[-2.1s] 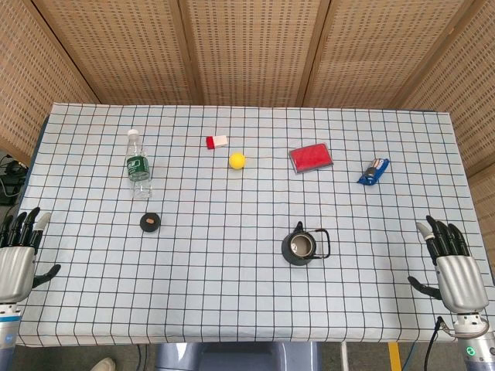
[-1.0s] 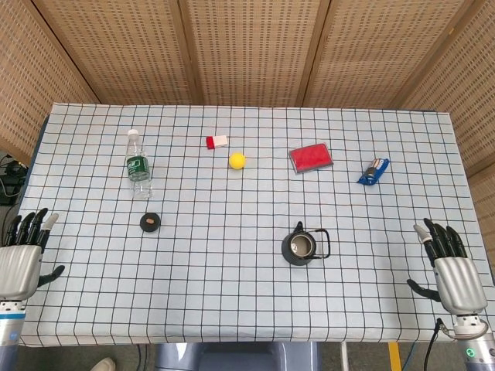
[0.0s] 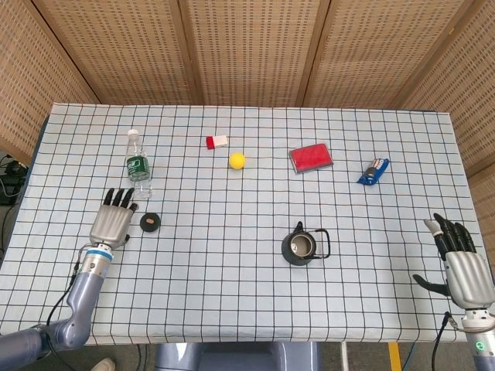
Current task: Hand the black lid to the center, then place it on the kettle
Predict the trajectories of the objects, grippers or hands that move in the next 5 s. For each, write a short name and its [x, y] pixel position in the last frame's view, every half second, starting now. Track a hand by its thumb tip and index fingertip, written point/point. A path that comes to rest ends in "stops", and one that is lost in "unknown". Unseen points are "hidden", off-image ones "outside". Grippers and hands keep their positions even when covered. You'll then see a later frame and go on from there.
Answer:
black round lid: [150, 222] [150, 222] [150, 223] [162, 220] [189, 211] [224, 212] [233, 214] stops
left hand: [128, 236]/[137, 205] [145, 233]/[154, 203] [150, 233]/[157, 206] [162, 230]/[170, 203] [188, 220]/[198, 194] [223, 221]/[233, 195] [209, 226]/[227, 182] [145, 223]/[156, 175] [84, 259]/[83, 206] [67, 263]/[63, 208] [67, 262]/[62, 206]
right hand: [414, 276]/[425, 221] [419, 274]/[432, 219] [420, 274]/[433, 218] [422, 272]/[438, 217] [428, 269]/[447, 214] [431, 268]/[449, 213] [428, 270]/[445, 215] [427, 271]/[445, 216] [412, 262]/[425, 207] [340, 238]/[339, 189] [261, 233]/[251, 189]

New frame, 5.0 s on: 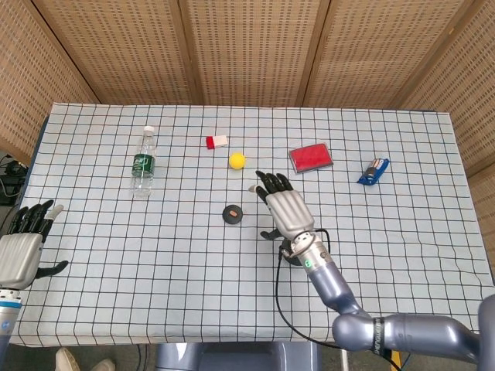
black round lid: [233, 214] [233, 214] [233, 214] [233, 214] [233, 214] [233, 215] [237, 217] [256, 217] [270, 228] [282, 234] [291, 239]
right hand: [261, 233]/[251, 189] [252, 233]/[245, 195] [244, 233]/[237, 199] [239, 230]/[233, 199] [235, 229]/[230, 198] [234, 228]/[230, 200] [238, 227]/[234, 202] [259, 229]/[253, 202] [272, 241]/[267, 213] [284, 247]/[278, 217] [294, 251]/[289, 222]

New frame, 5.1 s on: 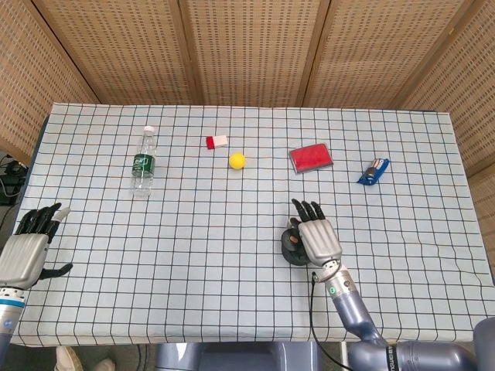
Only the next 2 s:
black round lid: [292, 240] [297, 241] [299, 242] stops
right hand: [296, 252]/[291, 223] [301, 254]/[294, 224] [304, 256]/[298, 225] [307, 260]/[297, 223] [311, 264]/[299, 223]

